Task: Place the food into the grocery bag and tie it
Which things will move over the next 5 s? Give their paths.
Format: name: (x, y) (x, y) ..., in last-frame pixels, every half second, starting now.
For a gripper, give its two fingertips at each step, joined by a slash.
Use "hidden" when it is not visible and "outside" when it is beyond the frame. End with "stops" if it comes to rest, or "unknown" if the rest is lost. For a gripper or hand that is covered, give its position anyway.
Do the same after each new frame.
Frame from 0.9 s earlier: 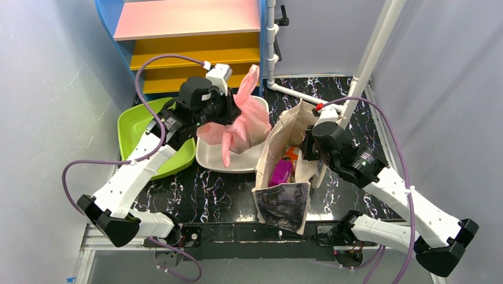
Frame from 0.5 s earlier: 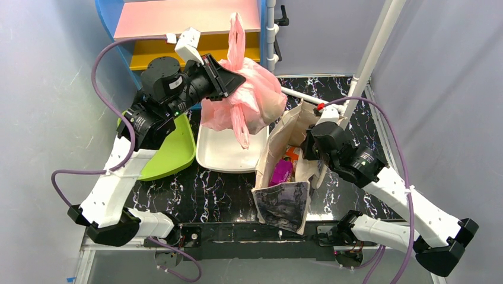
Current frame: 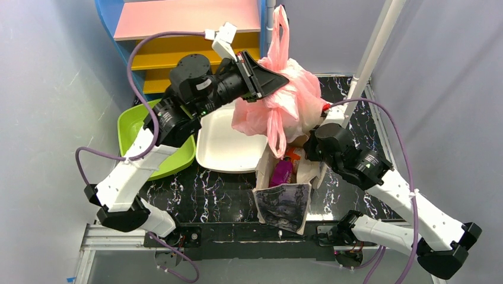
pink plastic bag: (281, 97) (299, 114) (299, 134) (296, 149) (297, 151) (298, 155) (299, 159) (298, 160) (295, 157) (292, 156) (293, 151)
robot's left gripper: (285, 77)/(287, 77) (317, 98)/(318, 97) (321, 122)/(323, 122) (313, 134)/(315, 133) (311, 138)/(313, 137) (303, 151)/(305, 151) (301, 165)/(303, 165) (293, 165)/(306, 169) (286, 134)/(307, 149) (252, 119)/(276, 133) (249, 136)/(257, 139)
robot's right gripper: (305, 144)/(305, 144) (320, 148)/(320, 148) (326, 151)/(326, 151) (326, 151)/(326, 151) (326, 151)/(326, 151) (328, 151)/(328, 151) (328, 151)/(328, 151) (325, 149)/(325, 149) (322, 147)/(322, 147) stops

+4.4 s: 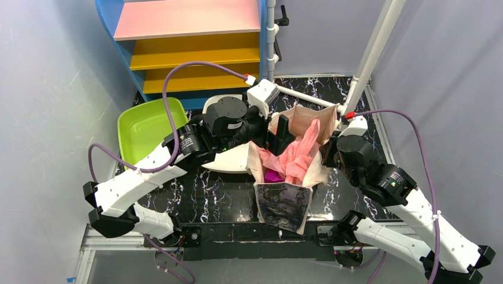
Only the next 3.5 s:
pink plastic bag: (292, 157) (293, 152) (293, 147) (293, 140) (303, 129) (309, 136) stops
beige grocery bag with dark print: (292, 166) (291, 163) (290, 160) (287, 153) (297, 139) (307, 142) stops
magenta food packet: (275, 173) (275, 170) (276, 166) (276, 160) (285, 149) (291, 152) stops
robot's left gripper: (271, 119)/(295, 136) (241, 128)/(259, 136) (261, 139)/(262, 140) (280, 130)/(281, 130) (287, 118)/(288, 119) (273, 110)/(295, 116) (220, 91)/(245, 96) (174, 106)/(200, 103)
robot's right gripper: (322, 147)/(322, 147) (322, 147)/(322, 147) (318, 144)/(318, 144) (313, 126)/(313, 126) (322, 115)/(326, 115) (316, 108)/(332, 109) (312, 97)/(328, 97) (326, 99)/(344, 96)

